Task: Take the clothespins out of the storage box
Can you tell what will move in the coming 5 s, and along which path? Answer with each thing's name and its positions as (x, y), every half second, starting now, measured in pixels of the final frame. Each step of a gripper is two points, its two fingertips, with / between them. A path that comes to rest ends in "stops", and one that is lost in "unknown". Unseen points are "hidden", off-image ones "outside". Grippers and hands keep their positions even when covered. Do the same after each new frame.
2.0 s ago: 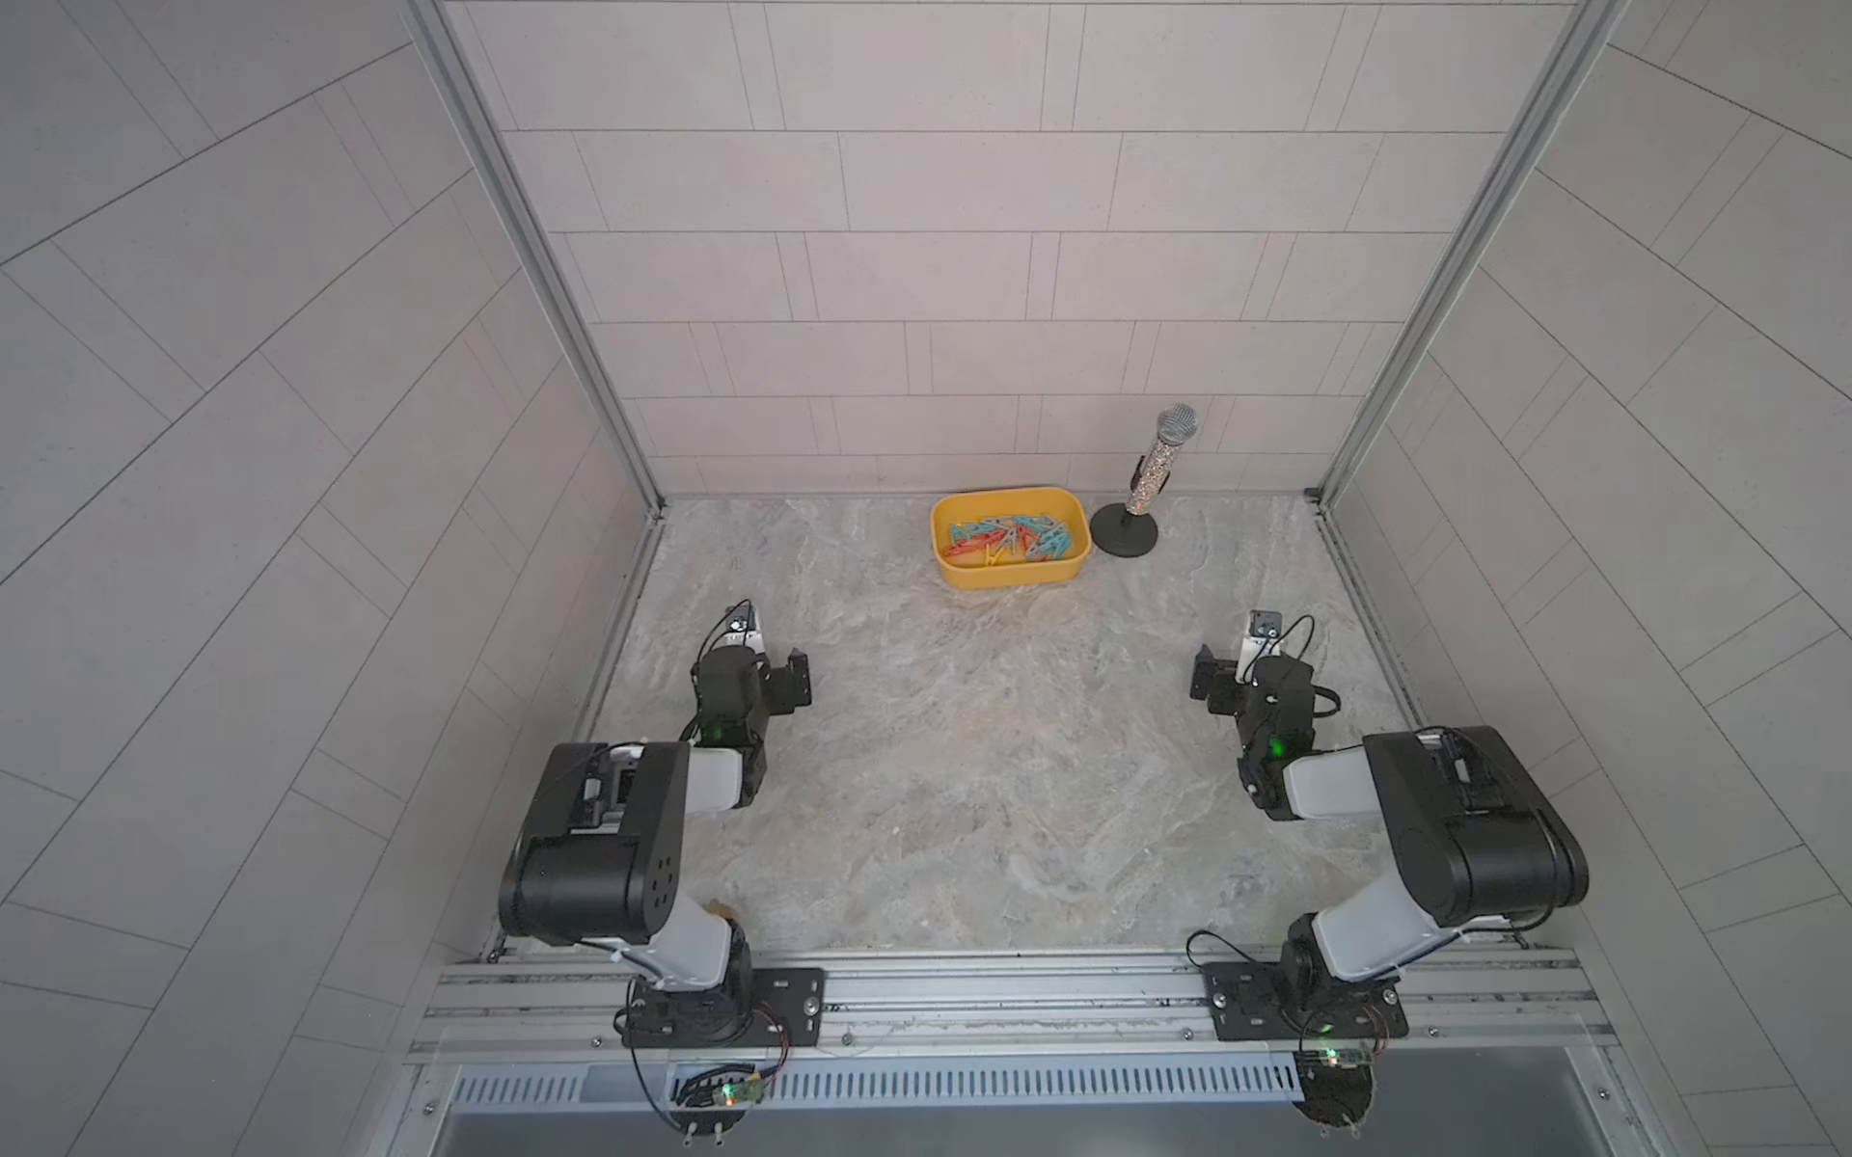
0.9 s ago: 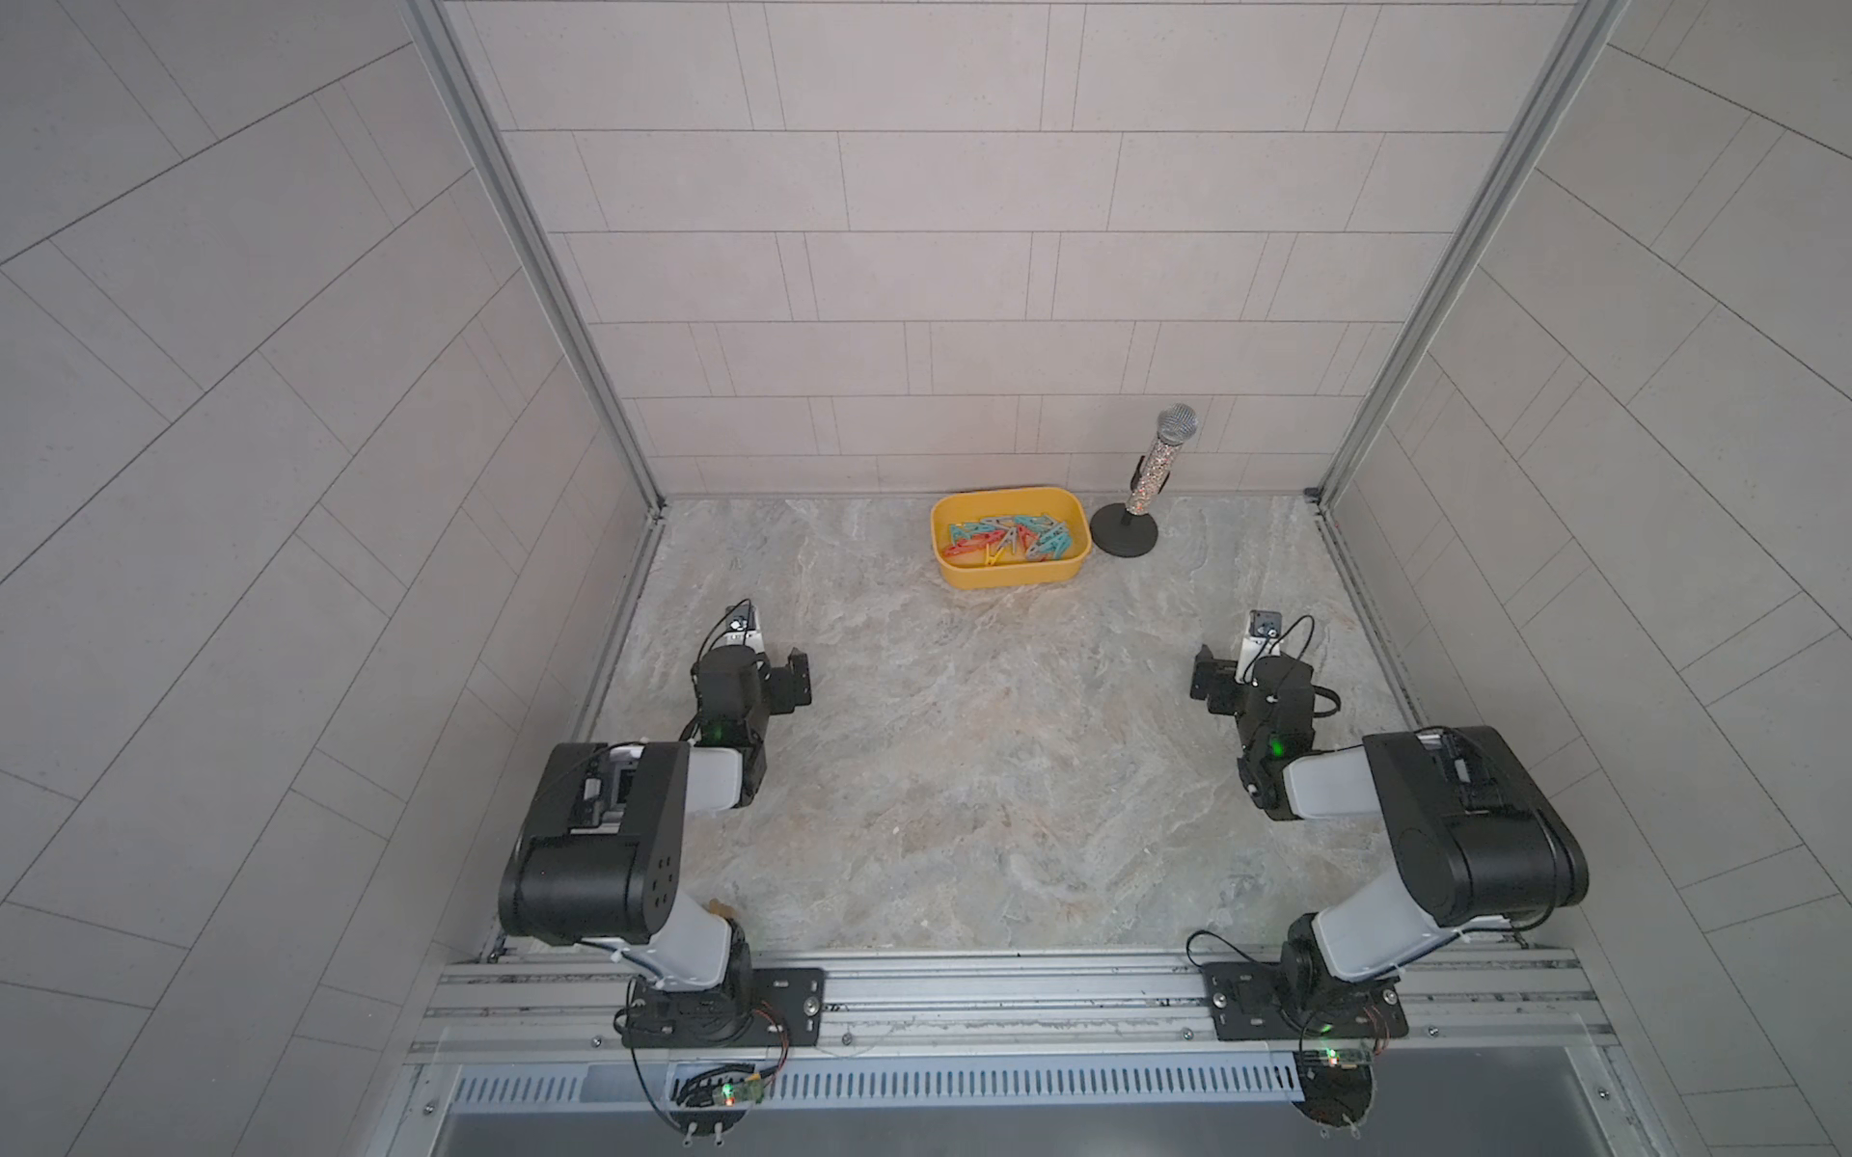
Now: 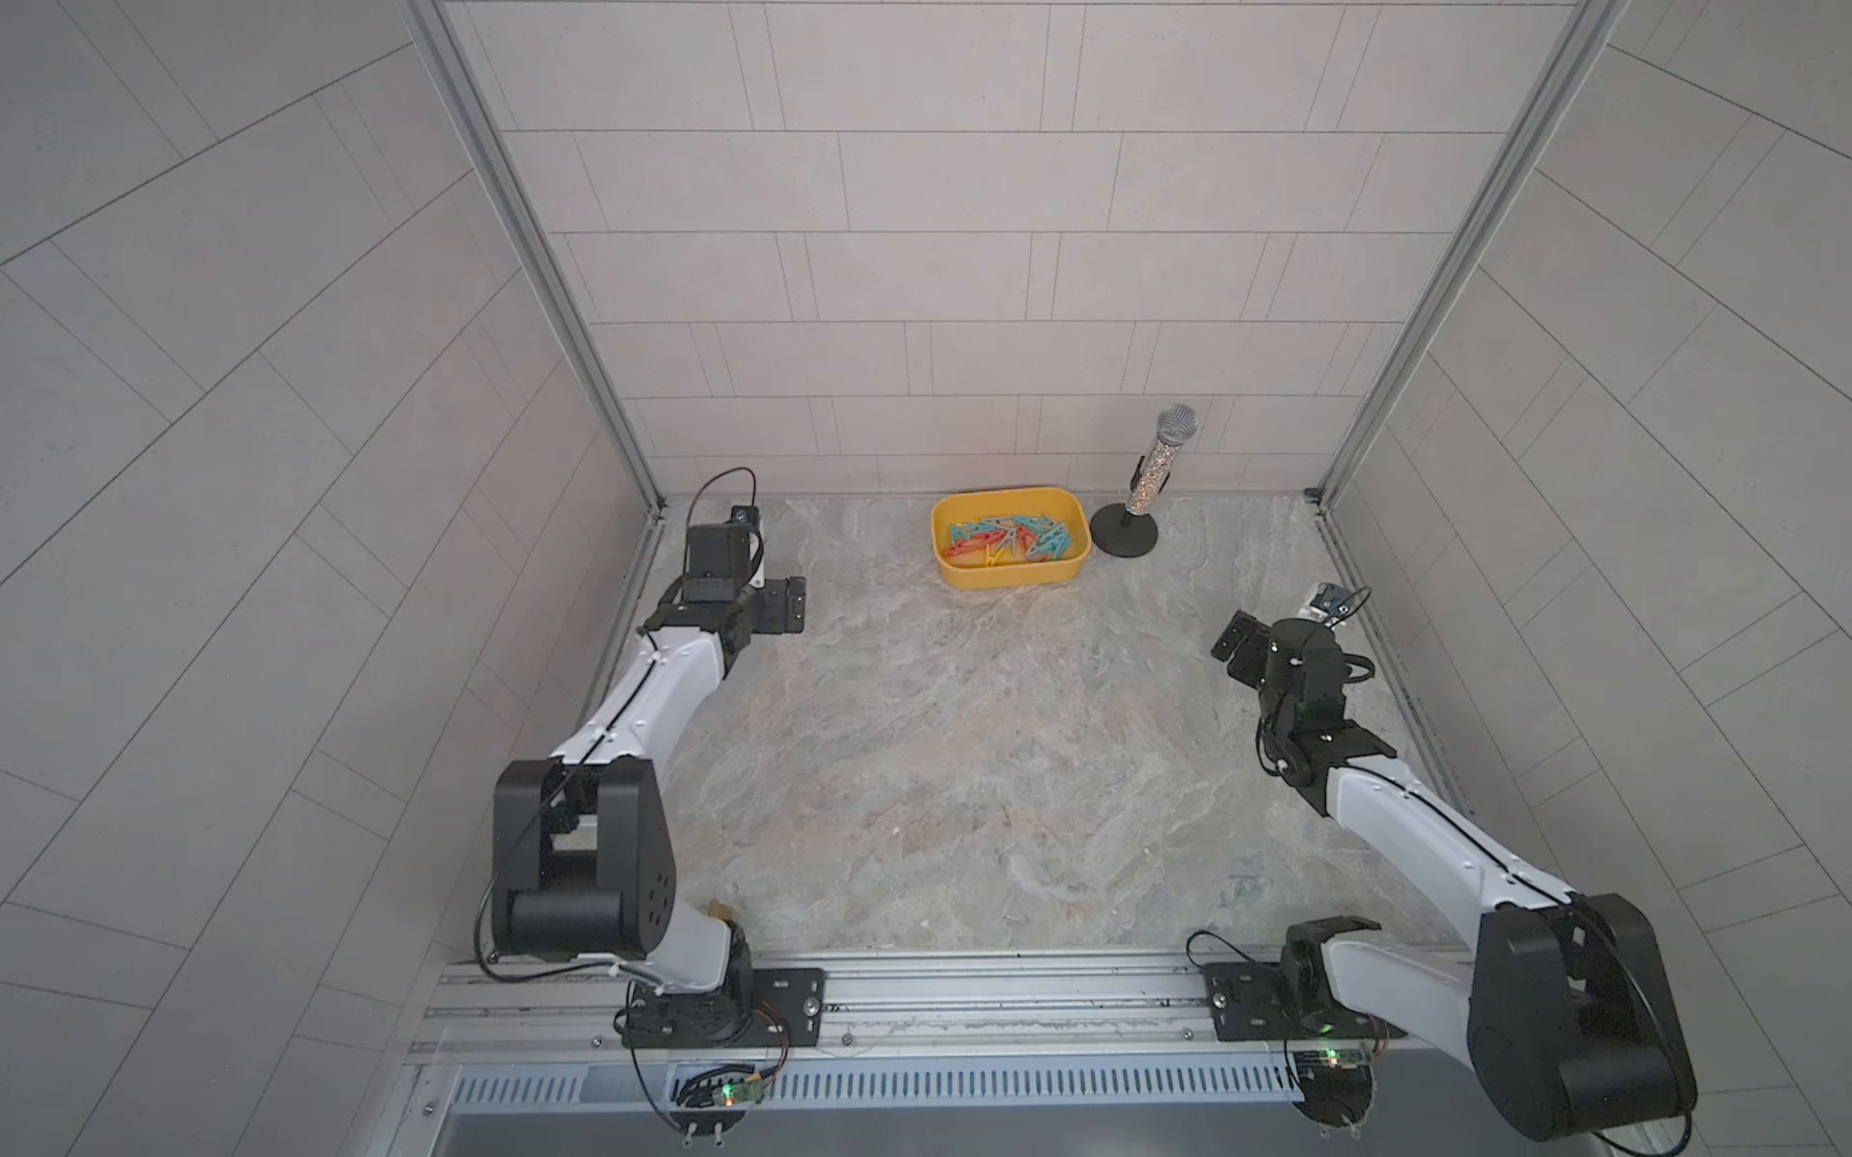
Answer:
yellow storage box: (1010, 535) (1010, 535) (1010, 535) (1010, 535) (1010, 535) (1010, 537) (1003, 548) (967, 621) (935, 726) (910, 786) (903, 793)
yellow clothespin: (995, 552) (995, 552) (995, 552) (995, 552) (995, 552) (995, 554) (987, 565) (949, 636) (915, 736) (892, 791) (885, 795)
red clothespin: (964, 547) (964, 547) (964, 547) (964, 547) (964, 547) (964, 548) (957, 555) (924, 616) (895, 705) (879, 756) (877, 761)
red clothespin: (992, 541) (992, 541) (992, 541) (992, 541) (992, 541) (992, 542) (986, 551) (954, 620) (927, 720) (911, 779) (909, 784)
left gripper: (805, 587)/(802, 628) (860, 579)/(850, 620) (930, 563)/(912, 596) (941, 553)/(921, 576) (951, 544)/(929, 556) (955, 540)/(936, 544) (942, 547)/(930, 547) (905, 598)/(894, 594) (872, 682)/(860, 675) (853, 734)/(838, 723) (850, 718)/(827, 712)
right gripper: (1215, 654)/(1238, 616) (1200, 668)/(1219, 627) (1188, 682)/(1205, 641) (1192, 686)/(1206, 646) (1196, 691)/(1208, 651) (1200, 695)/(1210, 655) (1203, 699)/(1212, 658) (1186, 705)/(1191, 665) (1144, 714)/(1141, 673) (1099, 726)/(1089, 683) (1061, 734)/(1042, 694)

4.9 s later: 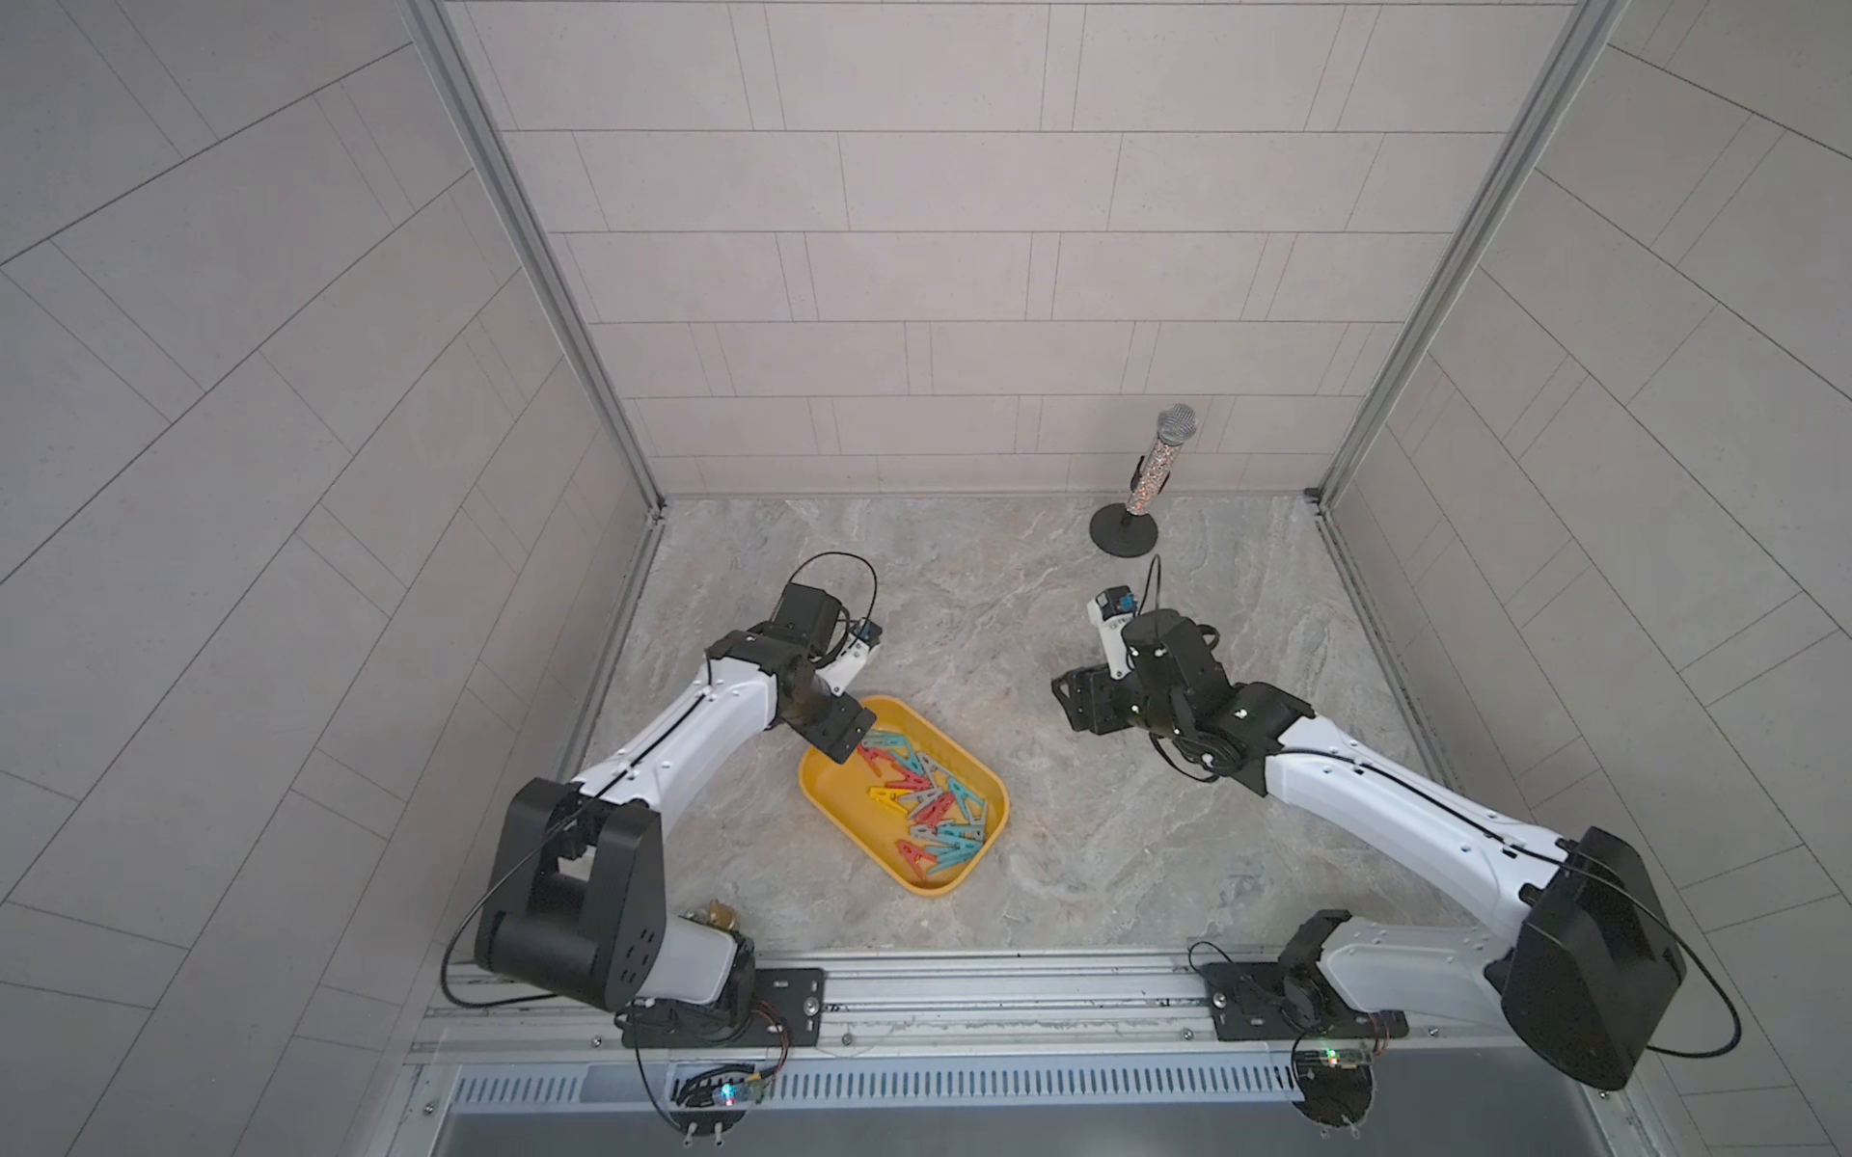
left gripper: (860, 740)/(833, 720) (810, 628)/(802, 677) (787, 635)/(783, 684) (761, 637)/(763, 686) stops
right gripper: (1074, 726)/(1056, 686) (1010, 764)/(987, 726) (950, 793)/(931, 768) (907, 812)/(889, 793) (899, 809)/(882, 793) (895, 807)/(880, 793) (890, 802)/(882, 795) (886, 801)/(880, 795) (935, 756)/(931, 749) (997, 700)/(996, 690) (1042, 648)/(1042, 636)

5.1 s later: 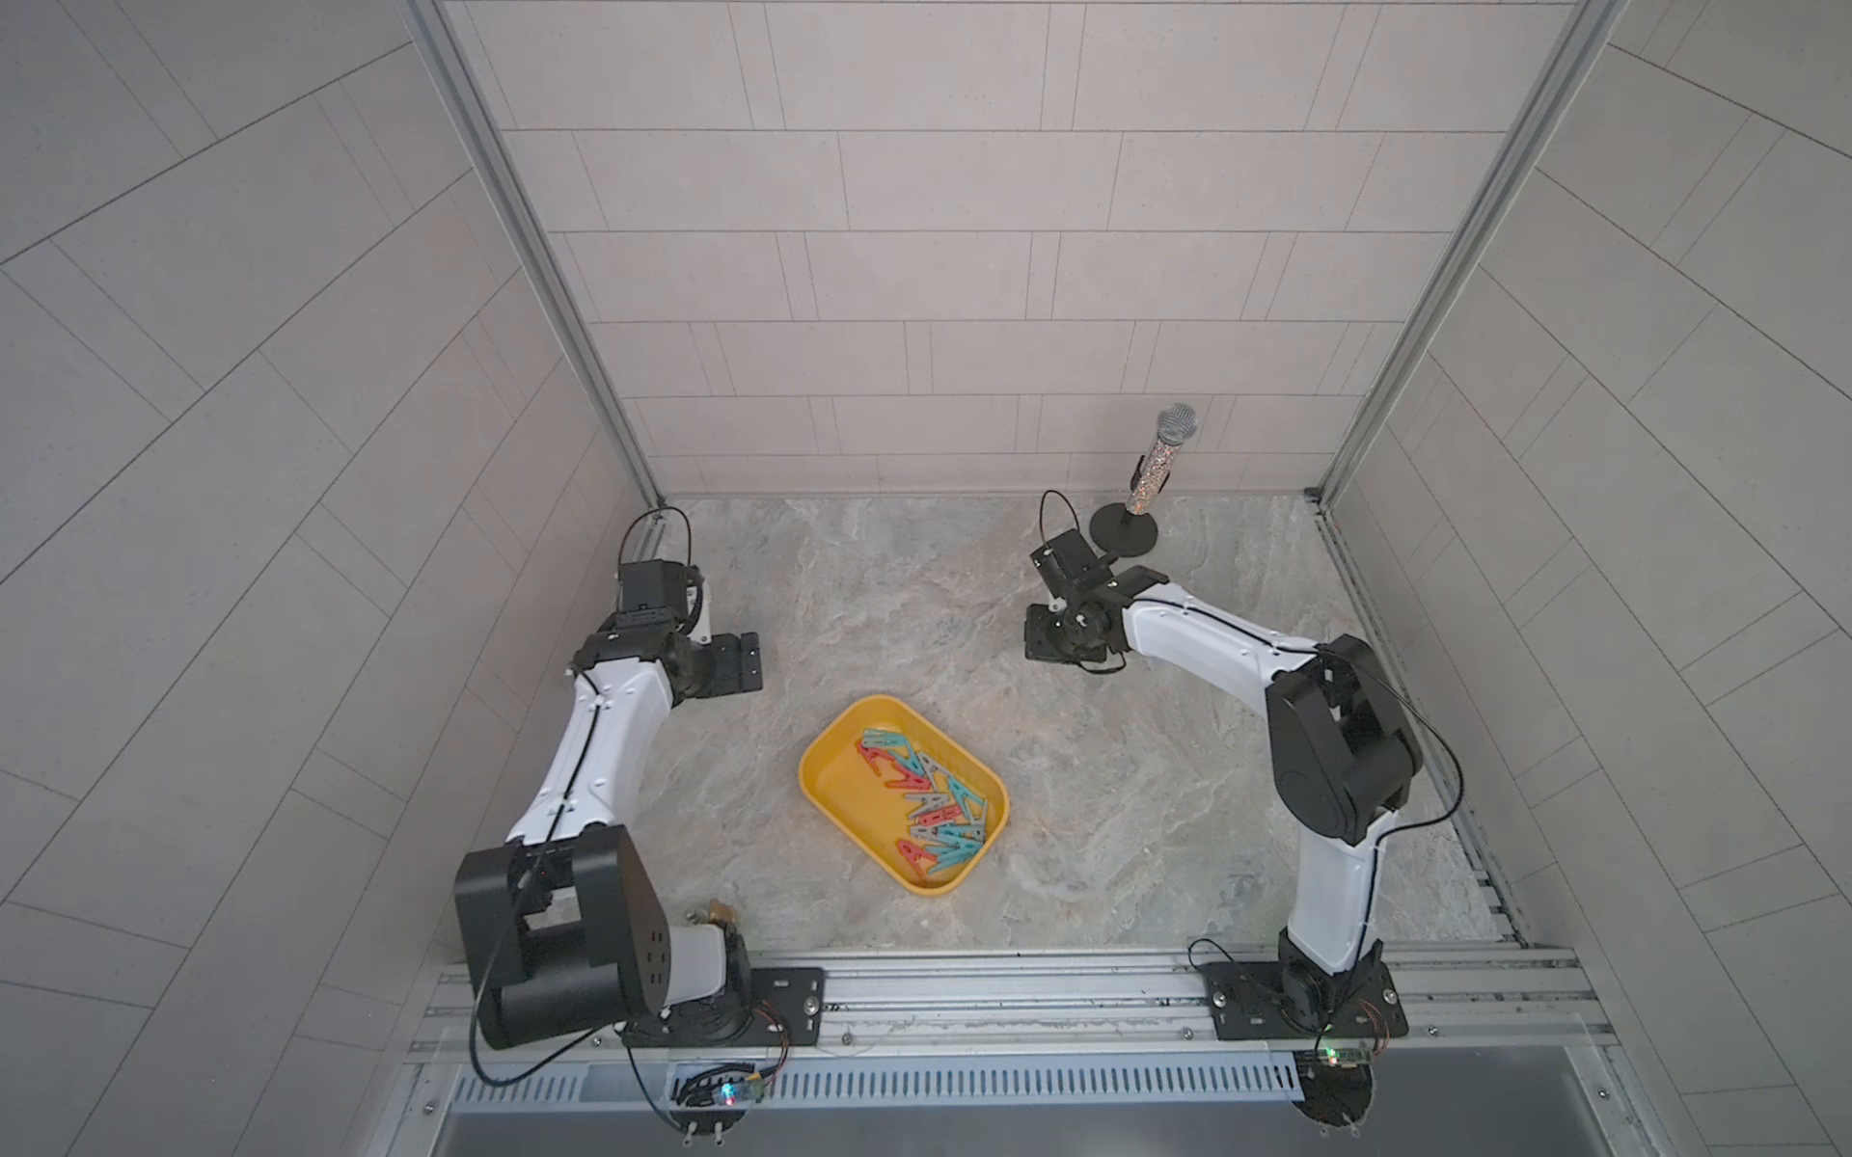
right gripper: (1045, 639)/(1045, 628) (1053, 616)/(1056, 605) (1053, 619)/(1059, 607) (1047, 619)/(1065, 607) (1059, 631)/(1074, 613) (1037, 684)/(1030, 661) (964, 754)/(956, 734) (889, 783)/(900, 764) (870, 778)/(885, 761) stops

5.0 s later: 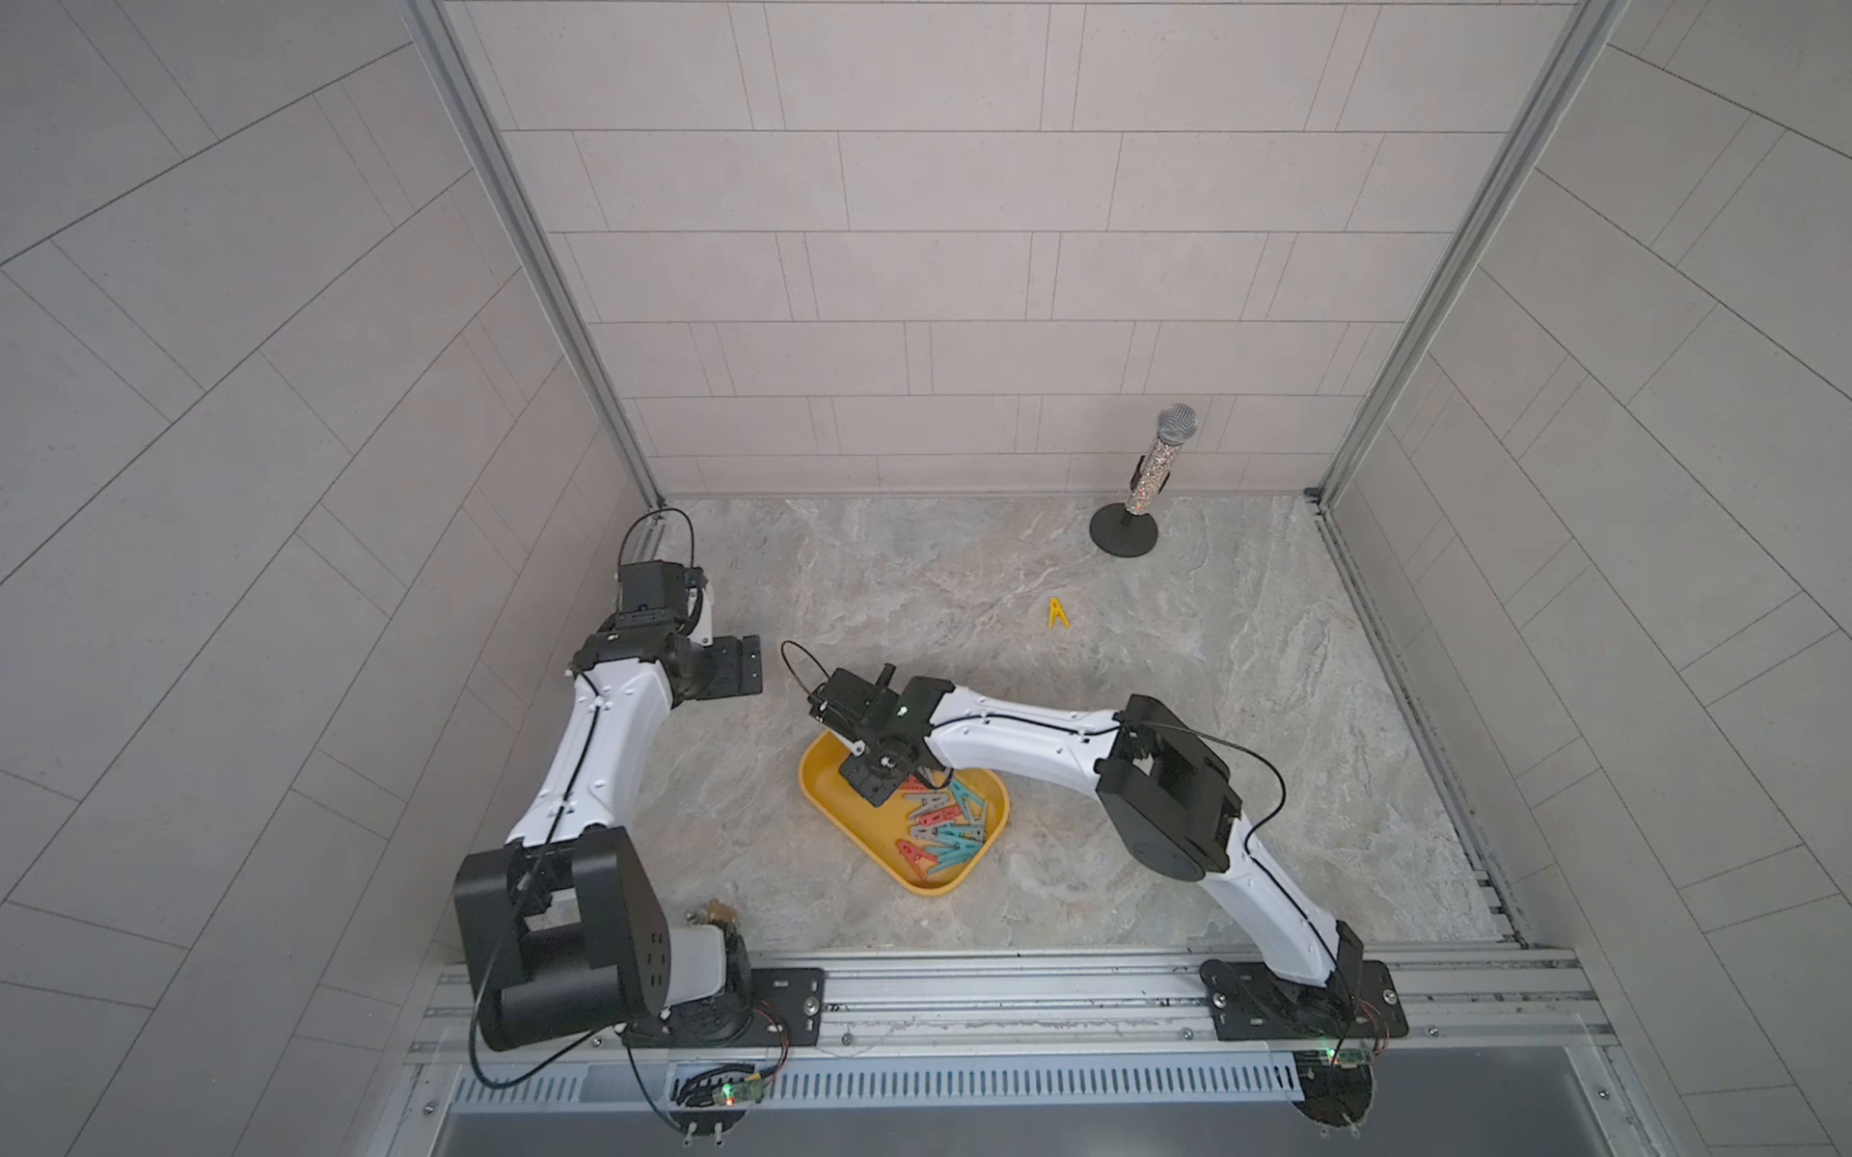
red clothespin: hidden hidden hidden (891, 717) (929, 683) hidden hidden hidden hidden hidden hidden
right gripper: (871, 767)/(880, 758) (871, 767)/(880, 758) (883, 751)/(892, 742) (895, 735)/(903, 726) (970, 687)/(979, 678) (1059, 654)/(1067, 645) (1094, 638)/(1102, 629) (1093, 625)/(1102, 617) (1089, 617)/(1104, 609) stops

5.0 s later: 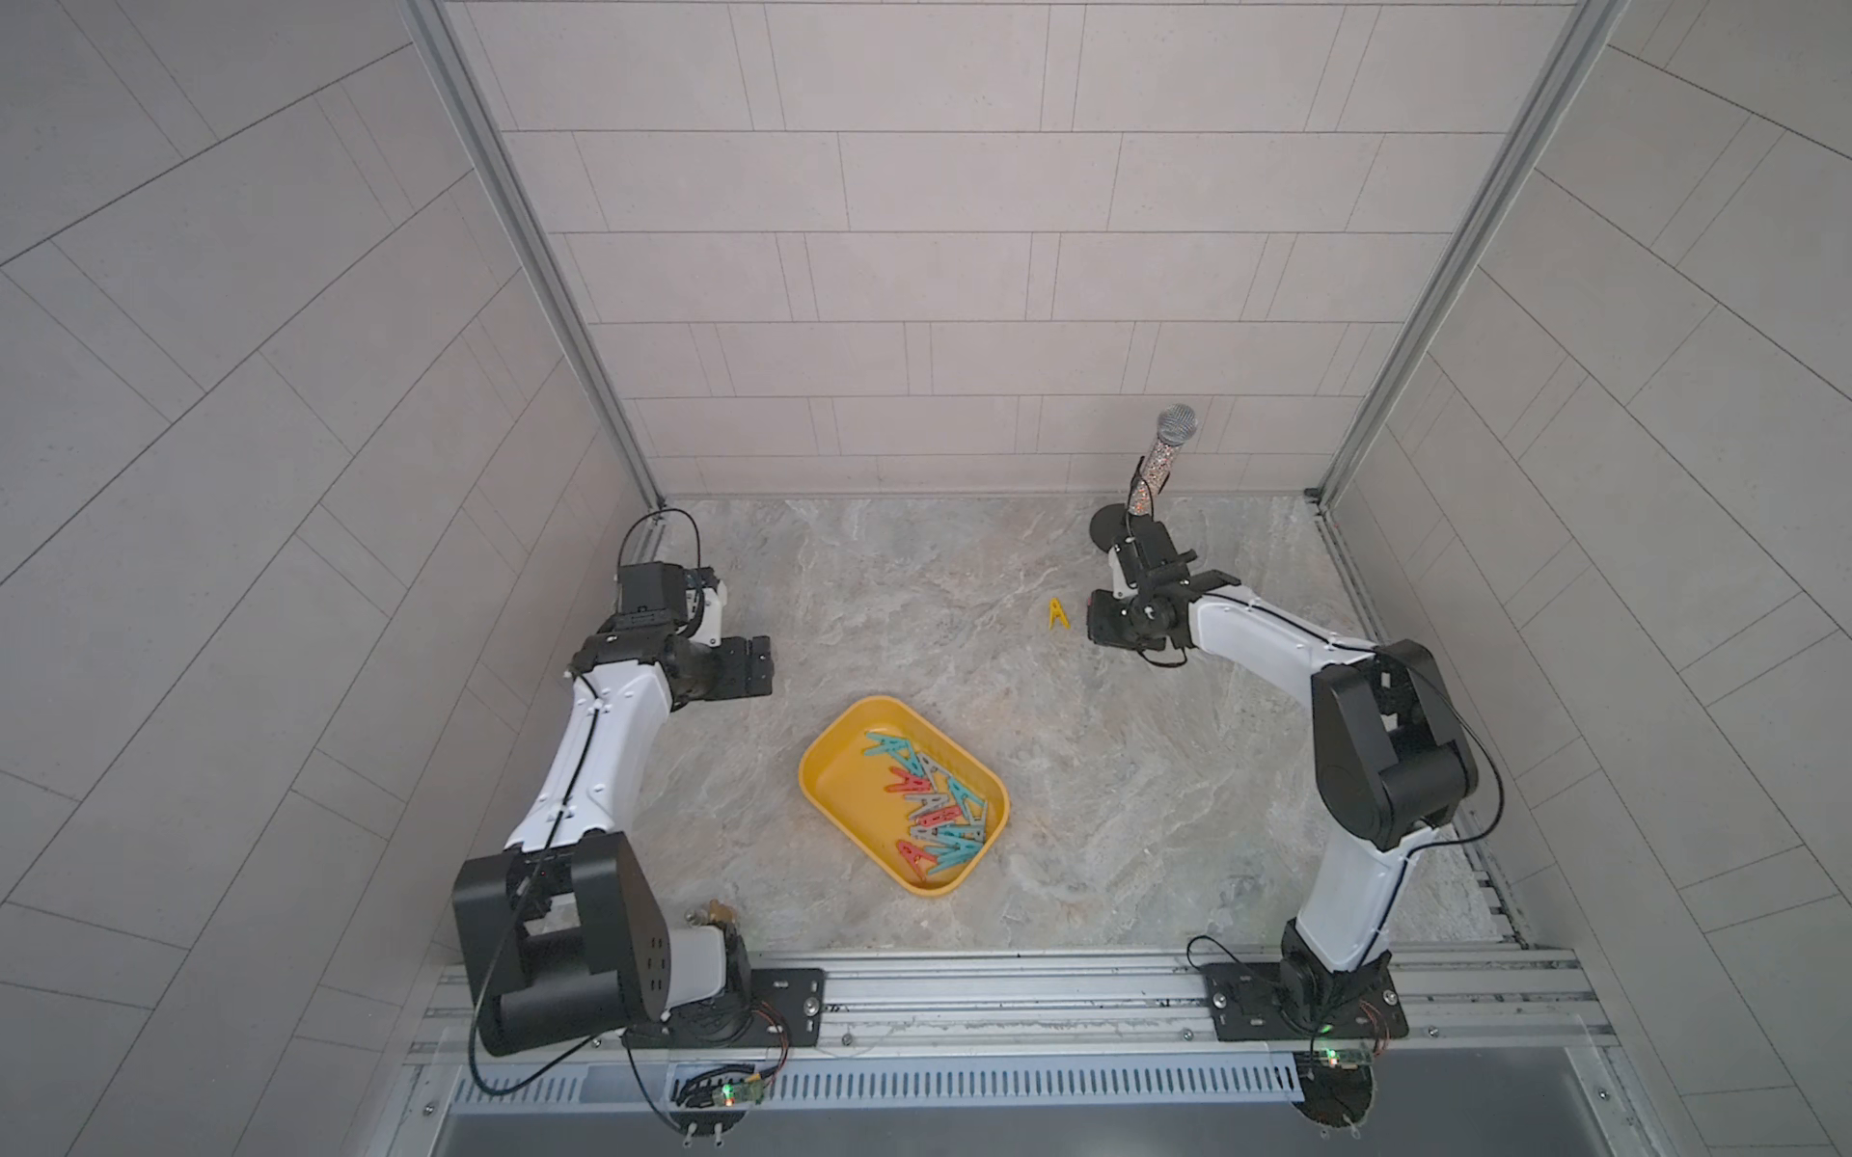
red clothespin: (909, 784) (909, 784) (909, 784) hidden hidden hidden hidden hidden hidden hidden (1034, 690)
right gripper: (1097, 628)/(1117, 613) (1056, 674)/(1059, 651) (932, 775)/(940, 755) (905, 795)/(914, 772) (901, 795)/(909, 772) (900, 790)/(906, 777) (897, 791)/(903, 779) (890, 787)/(896, 775) (898, 753)/(904, 742) (959, 704)/(968, 697) (1028, 681)/(1040, 679)

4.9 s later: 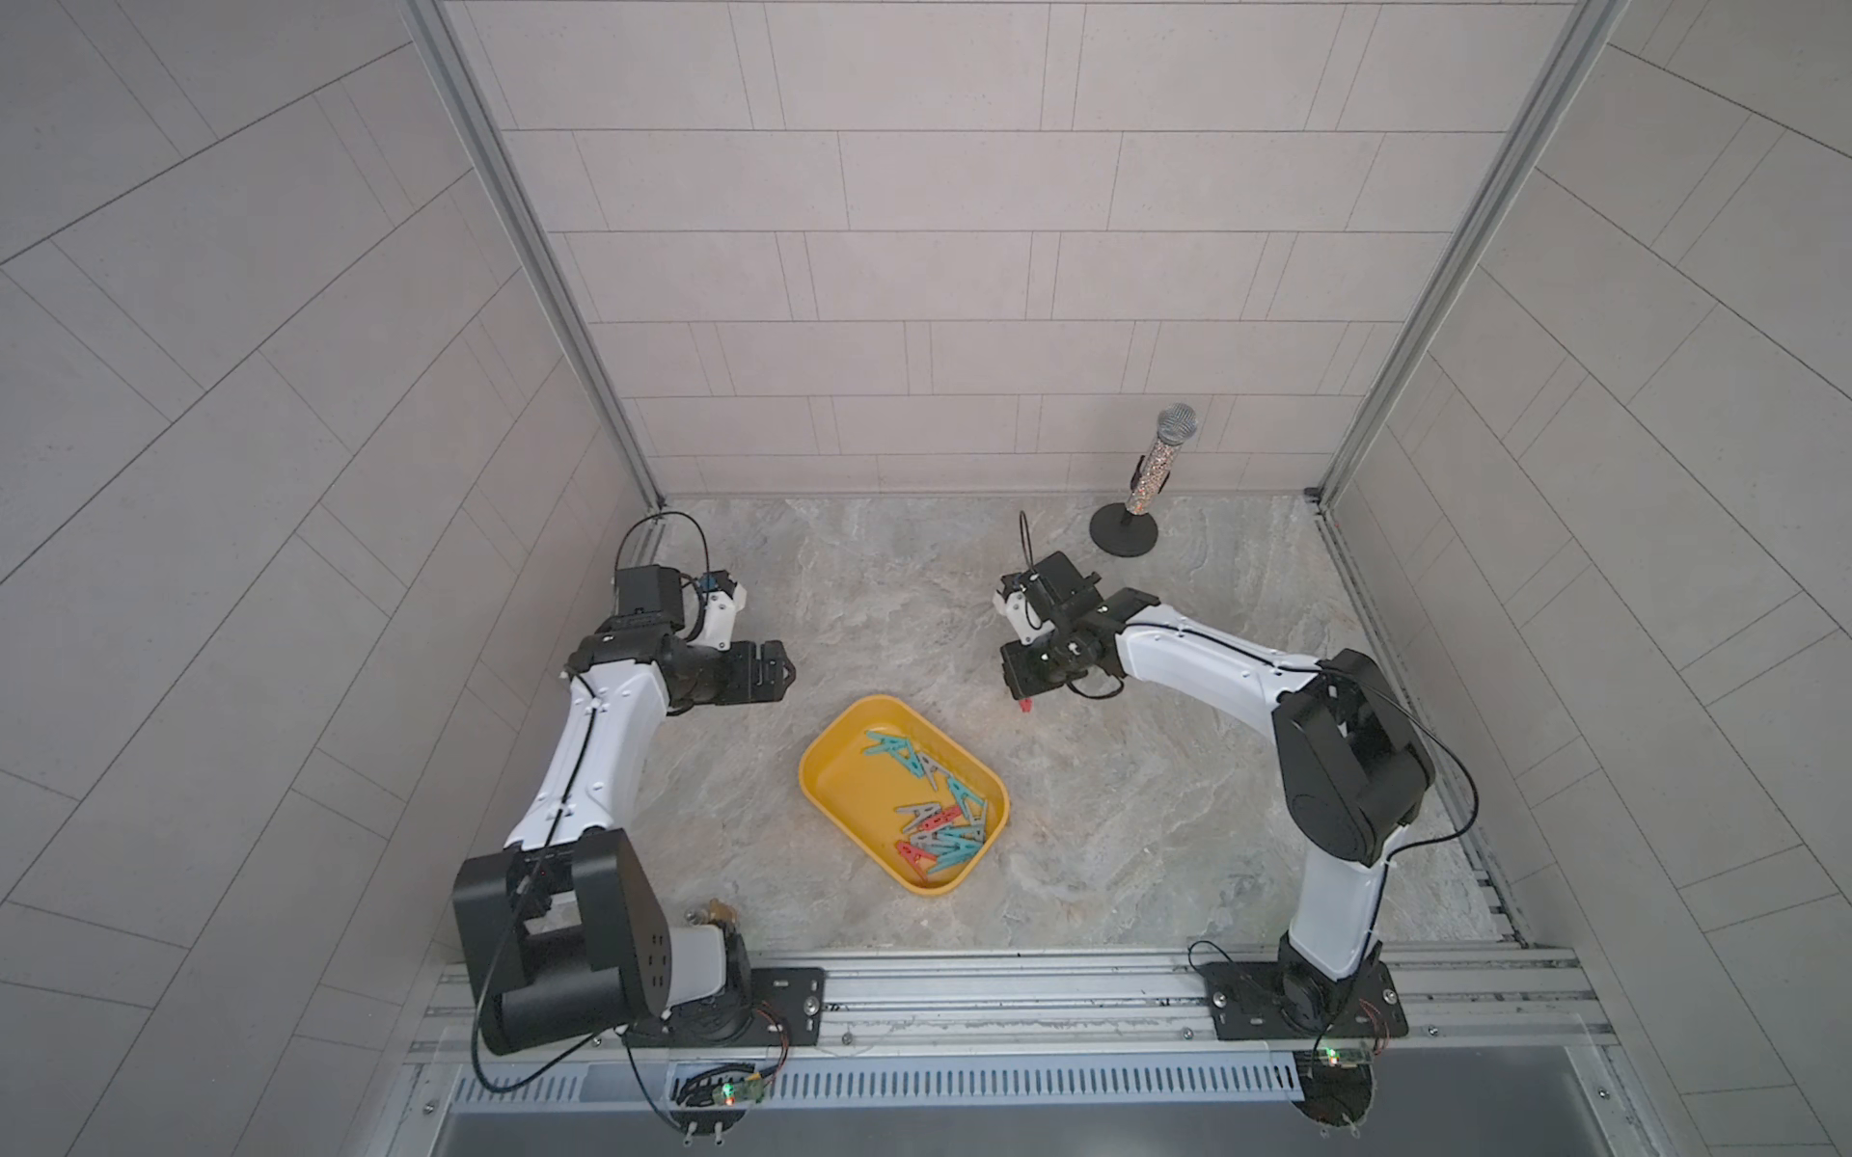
red clothespin: (1022, 694) (1113, 666) (1143, 644) (1143, 627) (1140, 625) (1140, 625) (1140, 625) (1140, 625) hidden (1140, 625) (1140, 625)
right gripper: (1016, 686)/(1027, 683) (1108, 655)/(1119, 655) (1137, 629)/(1149, 632) (1137, 613)/(1149, 615) (1135, 610)/(1146, 613) (1129, 610)/(1151, 613) (1121, 612)/(1144, 615) (1093, 627)/(1116, 628) (1017, 684)/(1037, 675) (948, 779)/(965, 765) (929, 794)/(946, 779)

